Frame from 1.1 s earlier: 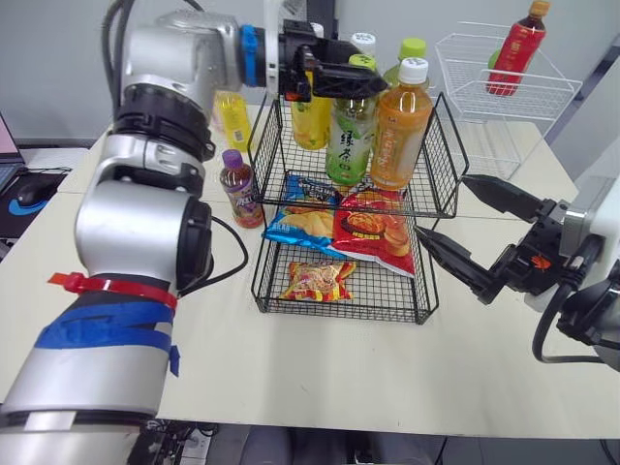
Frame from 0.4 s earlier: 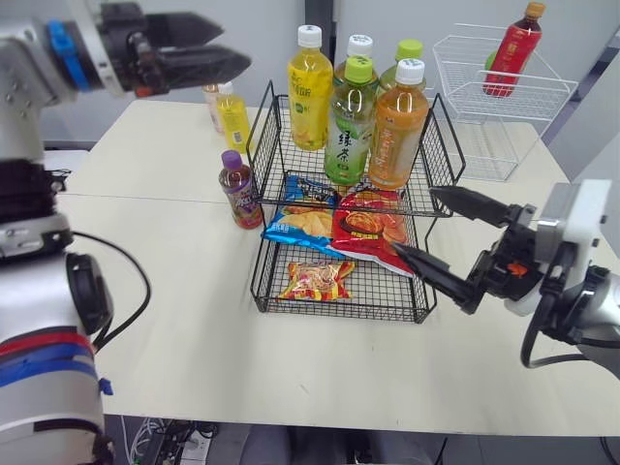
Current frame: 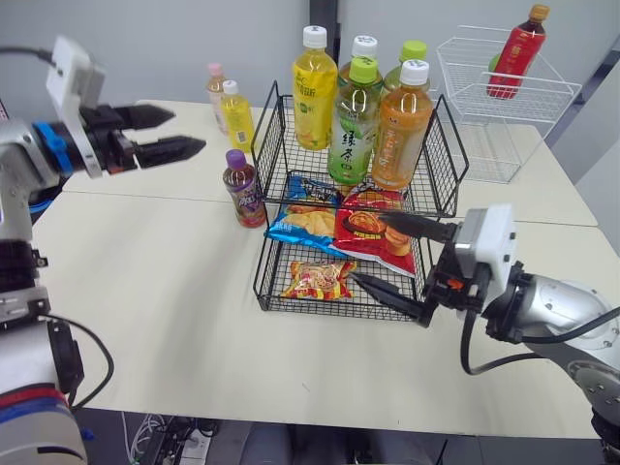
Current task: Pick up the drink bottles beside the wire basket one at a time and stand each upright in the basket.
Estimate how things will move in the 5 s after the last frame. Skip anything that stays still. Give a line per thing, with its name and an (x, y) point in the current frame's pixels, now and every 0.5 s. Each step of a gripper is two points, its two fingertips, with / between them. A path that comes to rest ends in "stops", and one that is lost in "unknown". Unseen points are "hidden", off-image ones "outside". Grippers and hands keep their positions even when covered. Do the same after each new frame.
purple-capped iced tea bottle: (242, 192) (242, 192) (242, 192) (218, 163) (195, 135) (209, 121) (250, 119) (290, 116) (300, 117) stops
left gripper: (206, 143)/(176, 114) (227, 171)/(194, 150) (255, 159)/(222, 142) (233, 124)/(207, 110) (211, 89)/(193, 78) (230, 73)/(213, 61) (275, 70)/(257, 54) (320, 67)/(301, 48) (319, 72)/(300, 46) (305, 79)/(288, 45) (209, 91)/(174, 61)
right gripper: (349, 274)/(378, 216) (329, 296)/(357, 242) (328, 284)/(361, 234) (339, 276)/(373, 225) (350, 268)/(384, 216) (360, 258)/(396, 208) (369, 248)/(407, 200) (378, 238)/(419, 192) (384, 229)/(426, 184) (389, 220)/(432, 175) (452, 176)/(500, 132)

